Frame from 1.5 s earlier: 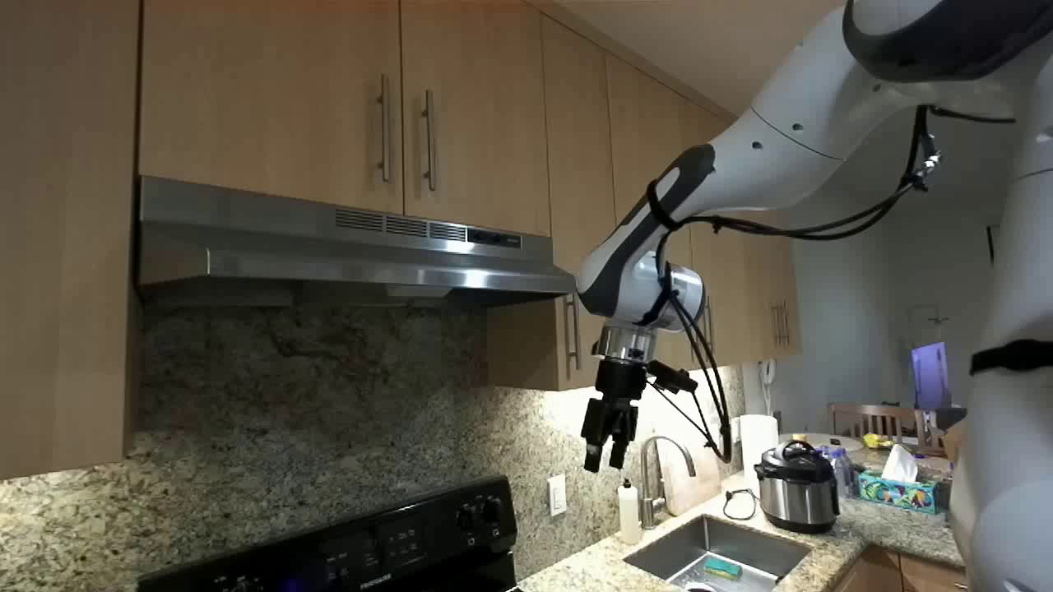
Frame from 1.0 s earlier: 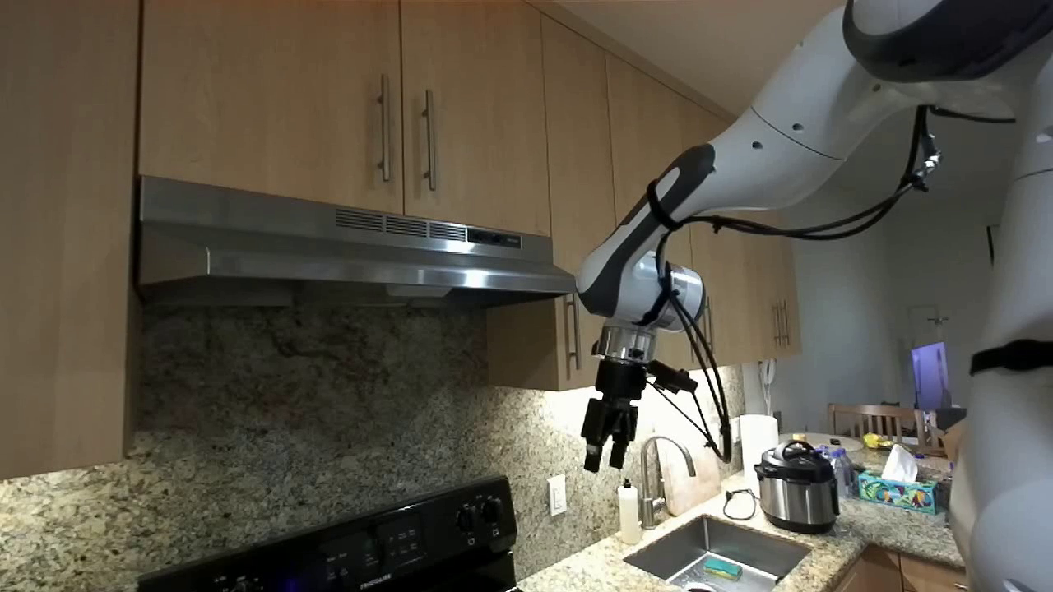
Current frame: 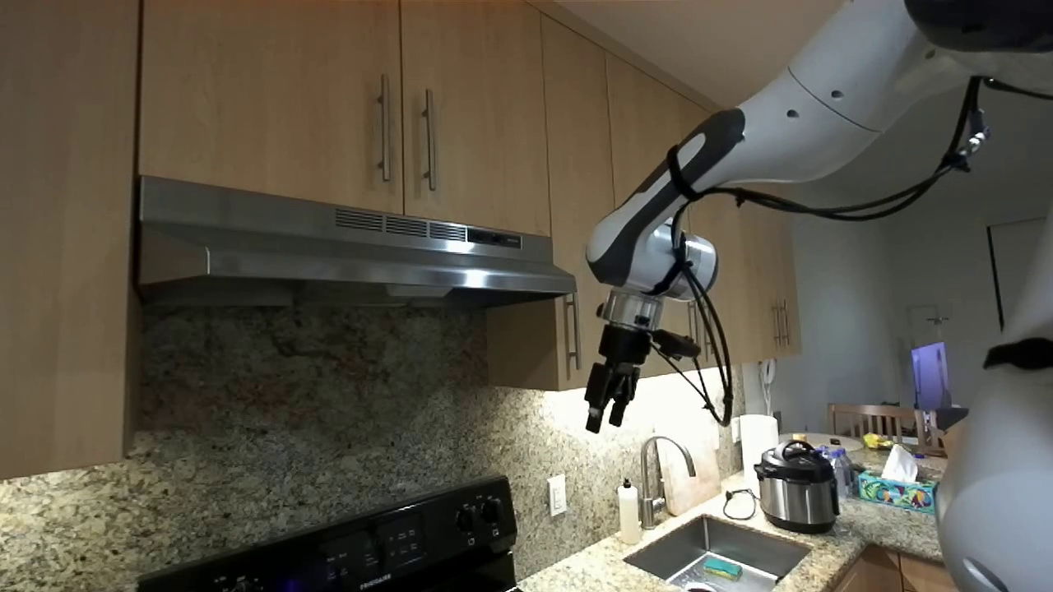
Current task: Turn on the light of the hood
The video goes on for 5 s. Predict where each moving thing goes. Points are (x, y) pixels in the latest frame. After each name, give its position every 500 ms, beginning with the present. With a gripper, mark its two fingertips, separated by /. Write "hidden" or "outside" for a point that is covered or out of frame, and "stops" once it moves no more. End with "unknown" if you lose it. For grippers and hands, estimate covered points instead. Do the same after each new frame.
gripper: (614, 427)/(592, 433) (597, 375)/(579, 388) (563, 314)/(546, 332) (534, 245)/(509, 264) (512, 220)/(482, 234) (520, 219)/(492, 236) (511, 214)/(482, 233) (504, 221)/(475, 237) (500, 215)/(472, 225) (502, 223)/(476, 228) (502, 236)/(478, 240)

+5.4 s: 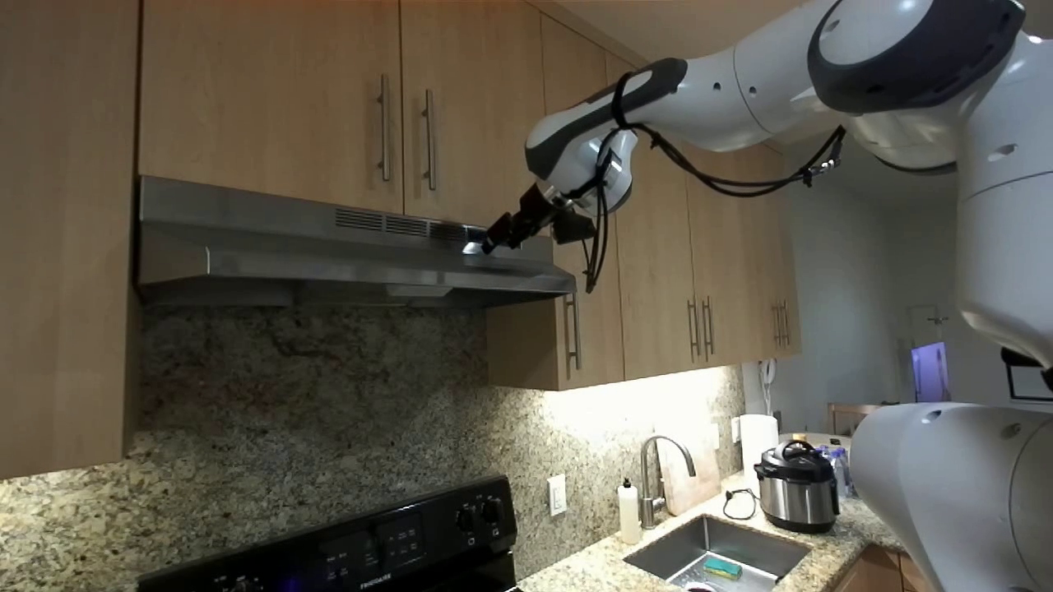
gripper: (509, 247)/(485, 250) (500, 236)/(475, 239) (499, 238)/(475, 241) (497, 244)/(473, 249) (497, 247)/(473, 253) (496, 248)/(473, 253) (497, 245)/(474, 251) (497, 245)/(475, 252) (498, 243)/(476, 251) (493, 185)/(469, 194) (496, 174)/(472, 185)

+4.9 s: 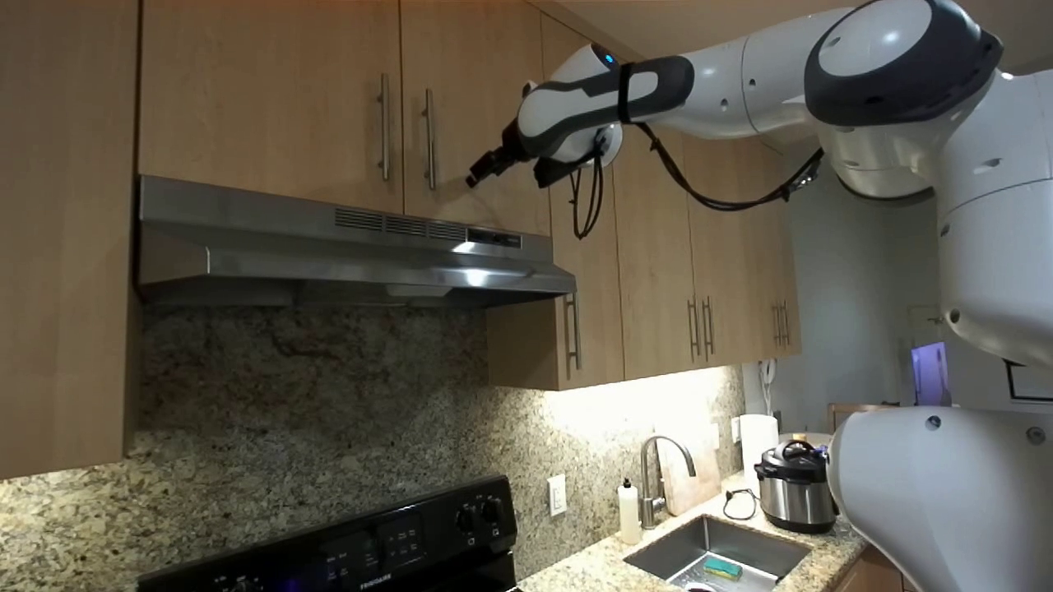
gripper: (495, 173)/(470, 183) (502, 196)/(479, 206) (502, 224)/(478, 232) (503, 235)/(478, 241) (504, 239)/(478, 243) (510, 243)/(484, 249) (504, 239)/(478, 245) (502, 240)/(477, 247) stops

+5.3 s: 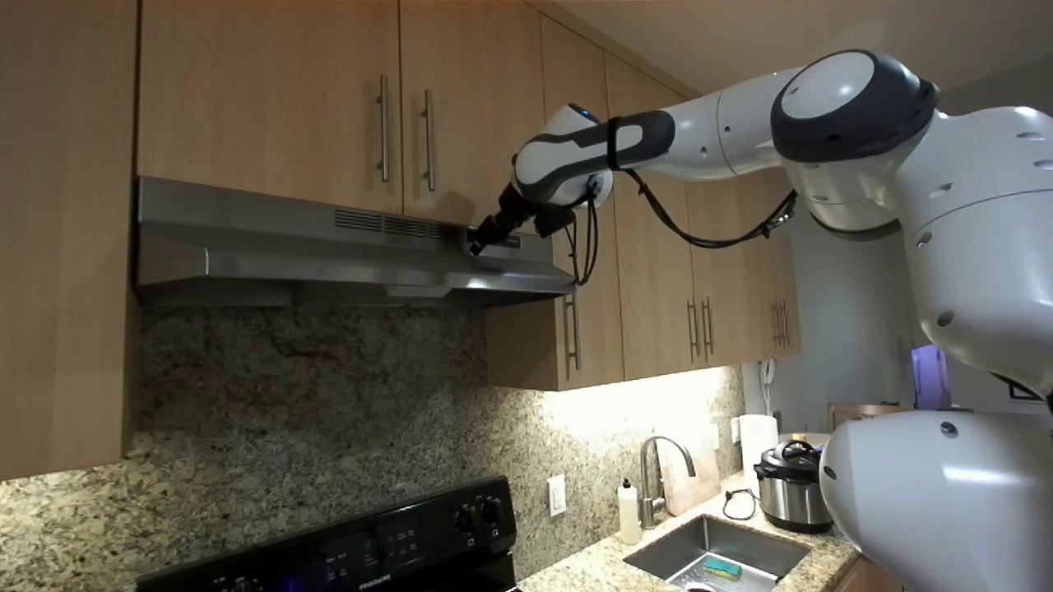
gripper: (495, 241)/(474, 251) (465, 222)/(442, 231) (469, 222)/(446, 229) (478, 215)/(455, 221) (486, 221)/(464, 227) (495, 226)/(472, 231) (510, 236)/(486, 240) (507, 239)/(483, 241) stops

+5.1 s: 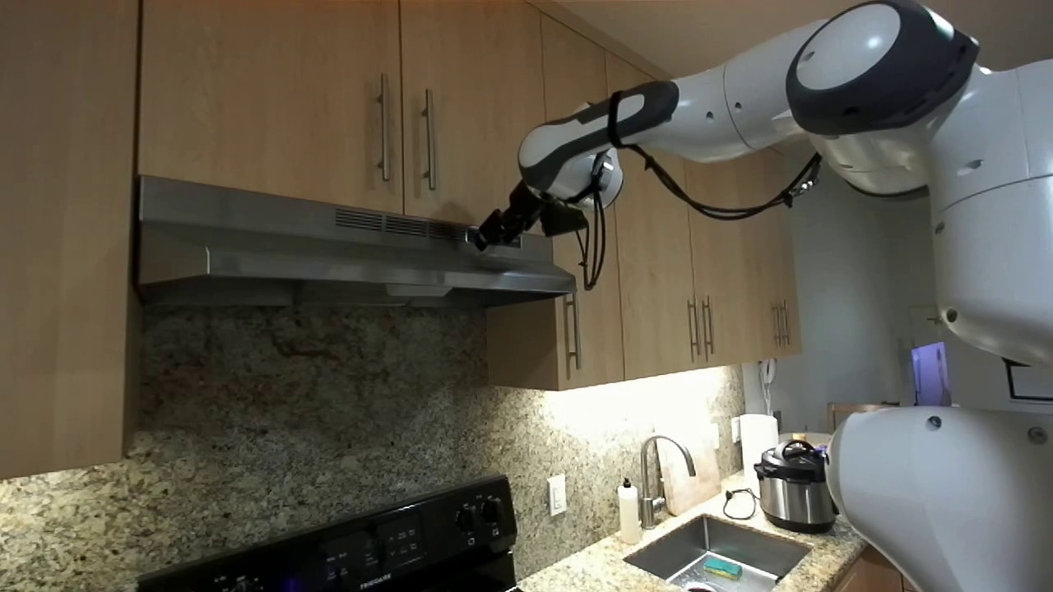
gripper: (505, 242)/(480, 247) (500, 240)/(476, 247) (497, 241)/(474, 249) (480, 231)/(456, 239) (481, 231)/(457, 238) (494, 226)/(469, 232) (497, 236)/(473, 242) (500, 243)/(476, 249) stops

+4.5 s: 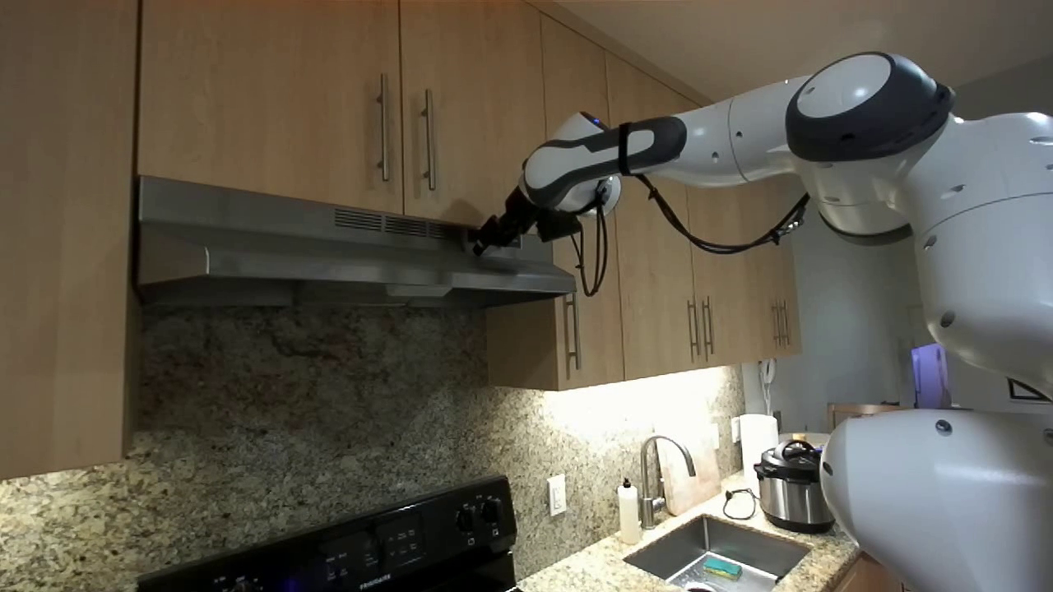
gripper: (500, 246)/(476, 252) (500, 245)/(476, 251) (498, 242)/(474, 248) (493, 242)/(469, 249) (467, 231)/(442, 237) (465, 214)/(440, 219) (469, 194)/(443, 202) (470, 179)/(444, 188) (506, 153)/(474, 162) (538, 223)/(501, 232) (553, 329)/(516, 339)

